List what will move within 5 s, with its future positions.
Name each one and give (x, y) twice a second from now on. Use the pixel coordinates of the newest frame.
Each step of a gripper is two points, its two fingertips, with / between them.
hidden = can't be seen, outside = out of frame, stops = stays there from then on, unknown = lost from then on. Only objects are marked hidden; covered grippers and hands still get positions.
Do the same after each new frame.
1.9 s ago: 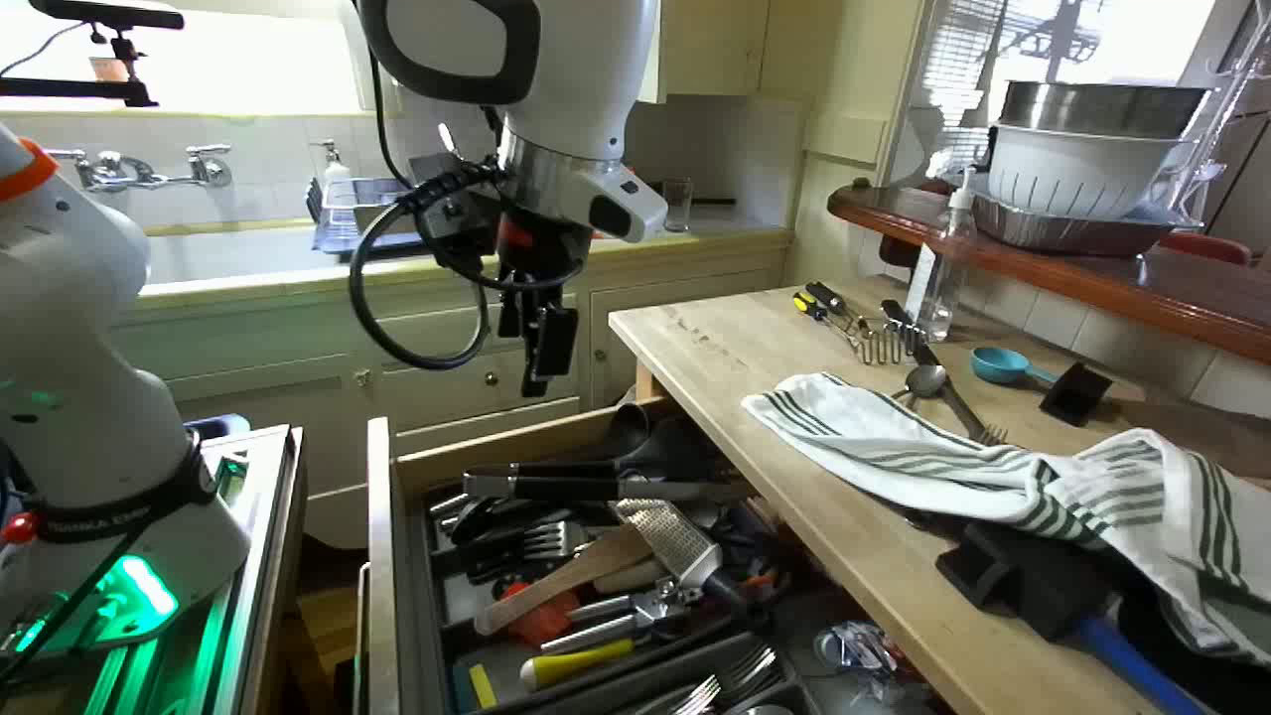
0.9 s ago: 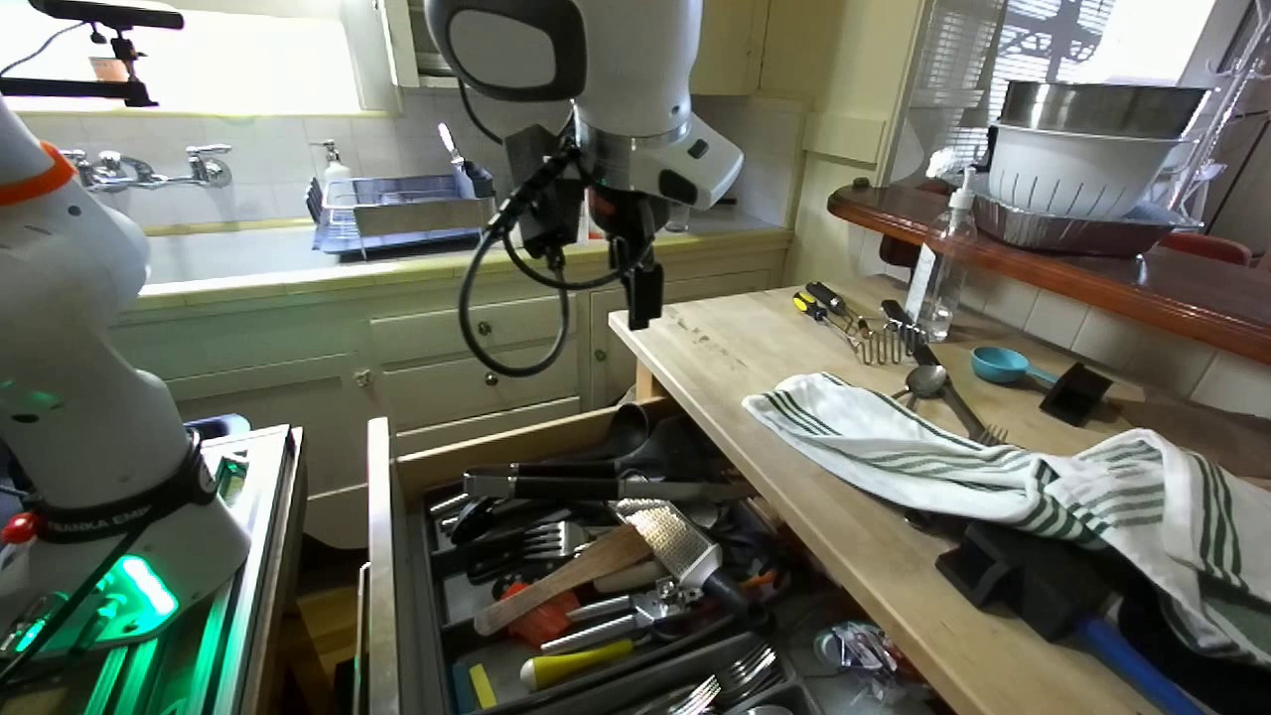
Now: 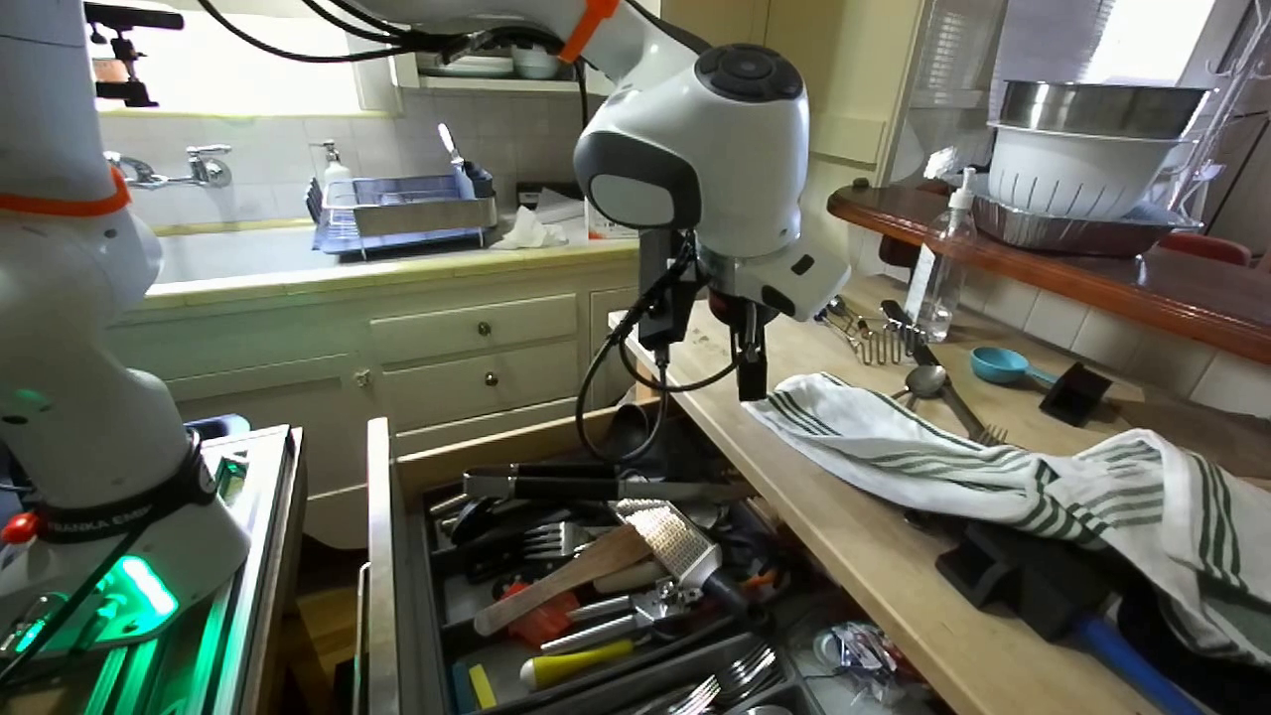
white towel with green stripes: (1043, 487) (1043, 487) (1045, 489) (1049, 491) (1053, 494) (1054, 494) (1010, 455) (979, 428) (976, 430) (986, 448) (987, 449)
gripper: (747, 399)/(739, 339) (761, 405)/(757, 345) (803, 432)/(805, 374) (829, 444)/(830, 408) (832, 441)/(833, 417) (835, 432)/(835, 430) (857, 320)/(856, 318) (851, 221)/(849, 219) (807, 279)/(799, 273) (824, 317)/(791, 289) (814, 395)/(778, 348)

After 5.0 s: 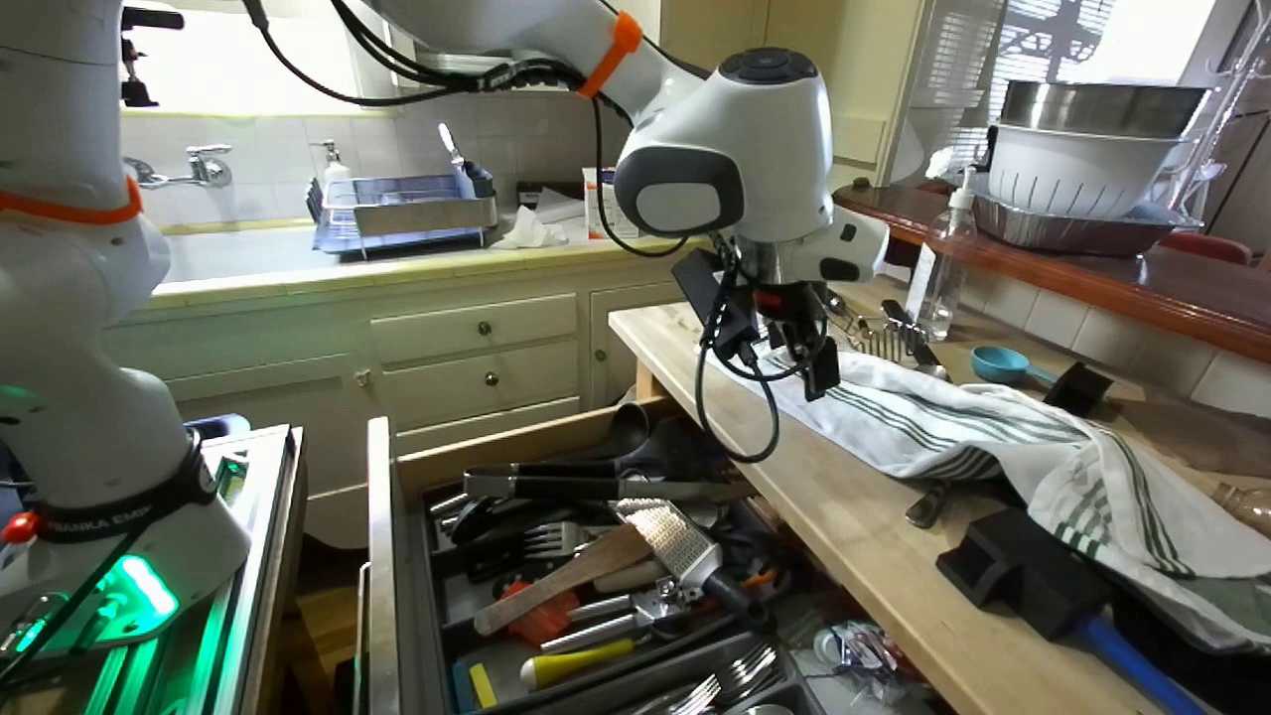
white towel with green stripes: (987, 449) (987, 449) (987, 449) (988, 450) (985, 455) (977, 462) (968, 470) stops
gripper: (814, 395)/(778, 348) (793, 394)/(757, 353) (795, 393)/(763, 368) (794, 401)/(773, 386) (778, 417)/(775, 414) (757, 453)/(755, 449) (756, 474)/(752, 461) (733, 482)/(723, 436) (722, 453)/(716, 393) (689, 399)/(694, 337) (690, 412)/(699, 349)

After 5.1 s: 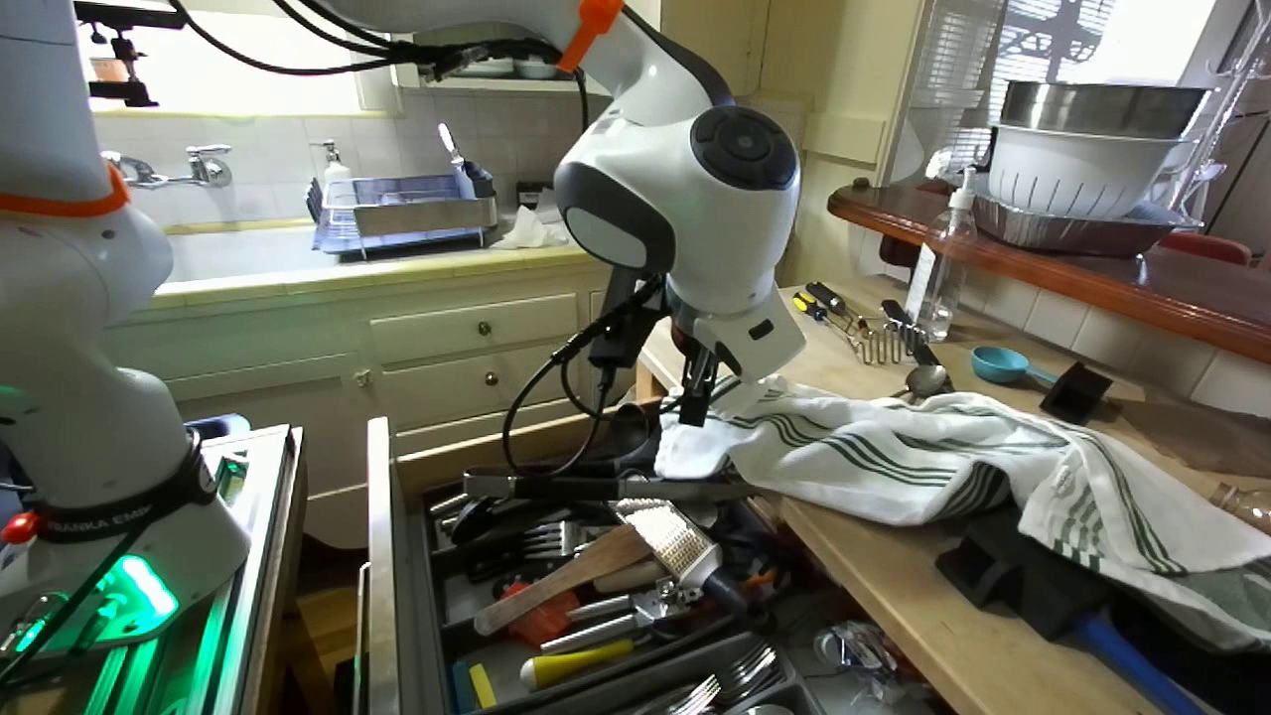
white towel with green stripes: (965, 473) (965, 473) (959, 467) (951, 459) (943, 453) (945, 447) (951, 443) (956, 438) stops
gripper: (690, 415)/(700, 352) (727, 406)/(729, 366) (742, 367)/(742, 363) (742, 334)/(740, 331) (739, 329)/(736, 328) (744, 329)/(741, 328) (756, 317)/(753, 317) (777, 305)/(757, 305) (795, 283)/(750, 266) (839, 350)/(793, 322) (791, 370)/(761, 341)

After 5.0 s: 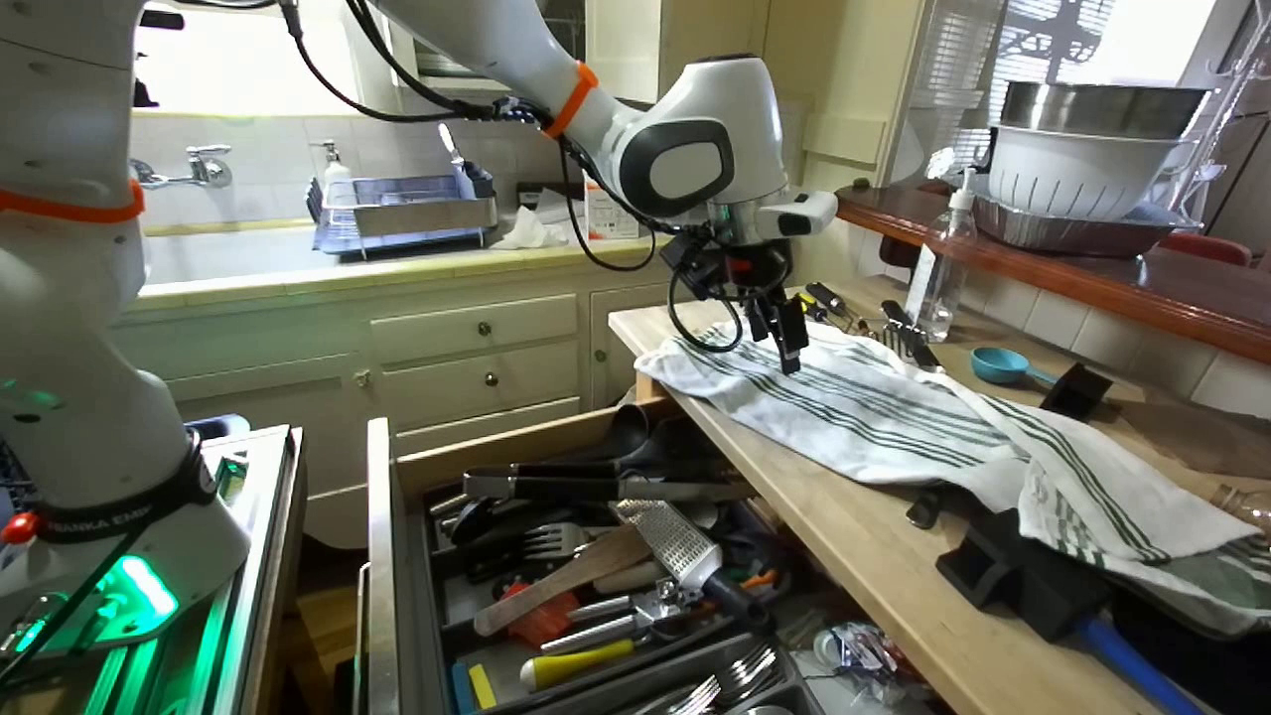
gripper: (791, 370)/(761, 341) (789, 367)/(759, 338) (766, 349)/(736, 327) (731, 342)/(703, 325) (702, 349)/(674, 331) (699, 347)/(667, 334) (708, 349)/(678, 341) (712, 346)/(689, 342) (716, 341)/(700, 338) stops

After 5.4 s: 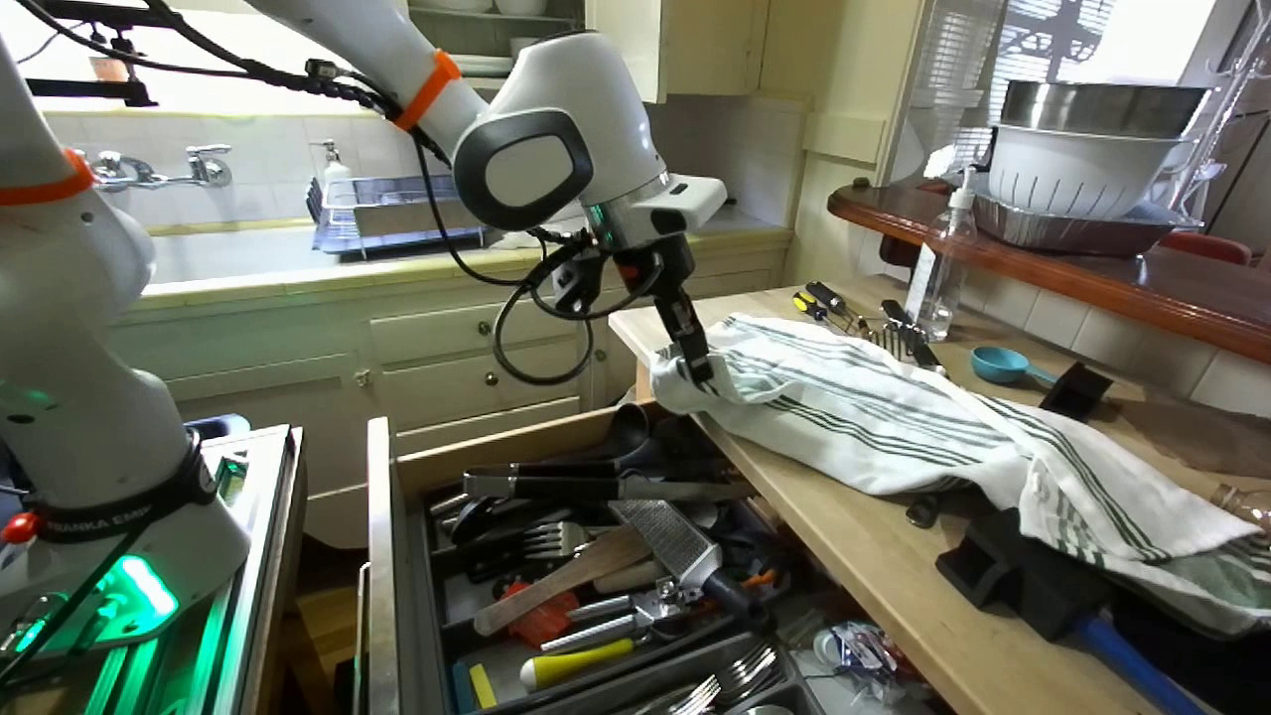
white towel with green stripes: (957, 445) (947, 447) (937, 448) (933, 449) stops
gripper: (704, 378)/(702, 375) (655, 417)/(655, 412) (617, 434)/(624, 416) (695, 382)/(694, 335) (763, 306)/(733, 272) (792, 300)/(759, 268) (833, 331)/(801, 296) (876, 370)/(850, 336) (885, 401)/(869, 378) (871, 396)/(855, 377) (831, 374)/(811, 361)

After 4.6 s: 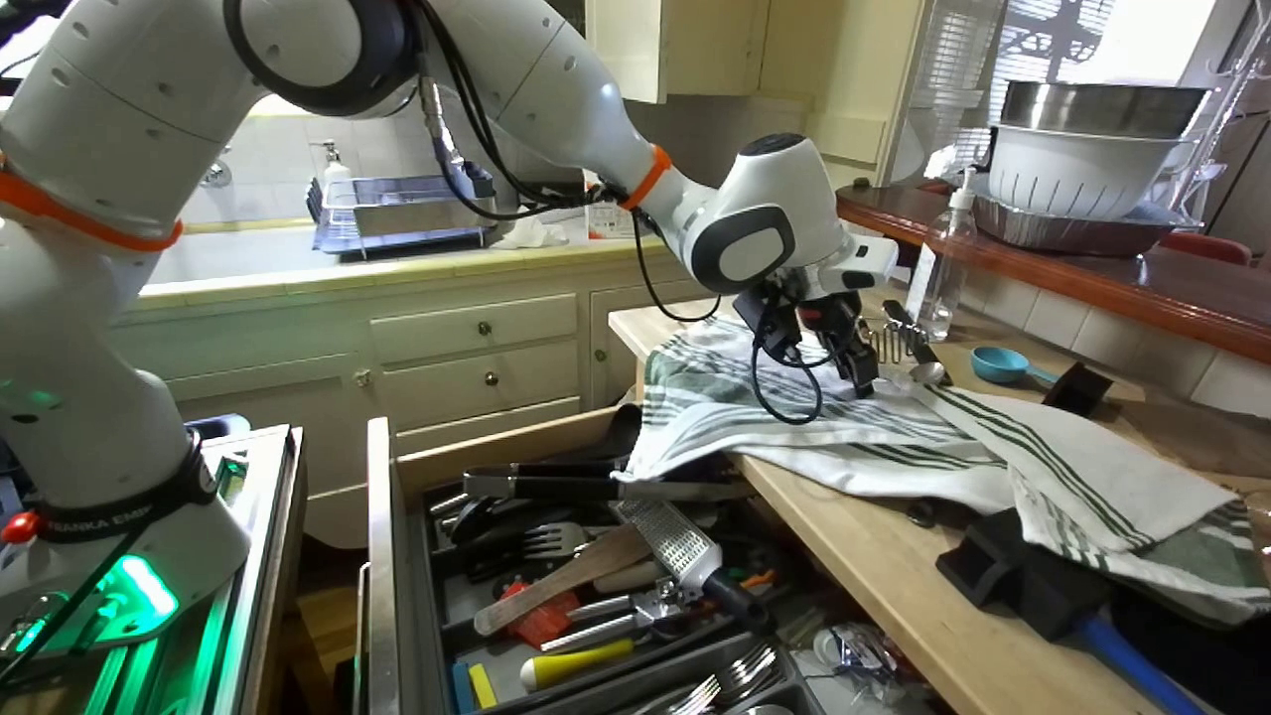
white towel with green stripes: (933, 449) (924, 443) (921, 441) (921, 441) (921, 441) (908, 429) (864, 393) (845, 378) stops
gripper: (863, 393)/(846, 376) (820, 365)/(801, 353) (785, 325)/(770, 316) (816, 331)/(799, 320) (805, 367)/(792, 357) (795, 357)/(781, 347) (773, 333)/(760, 325) (759, 317)/(746, 309) (802, 312)/(773, 298) (834, 341)/(811, 325) (833, 367)/(810, 346)

